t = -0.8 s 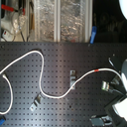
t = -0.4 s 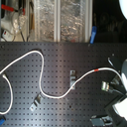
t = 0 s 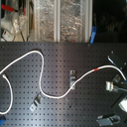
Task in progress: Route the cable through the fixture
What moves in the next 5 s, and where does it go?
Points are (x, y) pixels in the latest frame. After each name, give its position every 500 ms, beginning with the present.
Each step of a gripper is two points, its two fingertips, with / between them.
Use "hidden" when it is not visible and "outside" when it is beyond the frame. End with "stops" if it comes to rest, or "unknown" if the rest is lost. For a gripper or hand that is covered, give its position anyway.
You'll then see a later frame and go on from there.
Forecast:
white cable with red band: (55, 79) (54, 78) (54, 77) (53, 75) (53, 74) (53, 74) (54, 74) (54, 74) (54, 73) (55, 73) (55, 73)
robot gripper: (125, 83)/(125, 82) (119, 80)/(122, 78) (117, 74)/(119, 73) (113, 66)/(115, 64) (114, 62)/(116, 60) (116, 59)/(118, 57) (118, 55)/(120, 53) (118, 52)/(120, 51) (119, 50)/(121, 48) (115, 47)/(117, 45) (107, 46)/(110, 44)

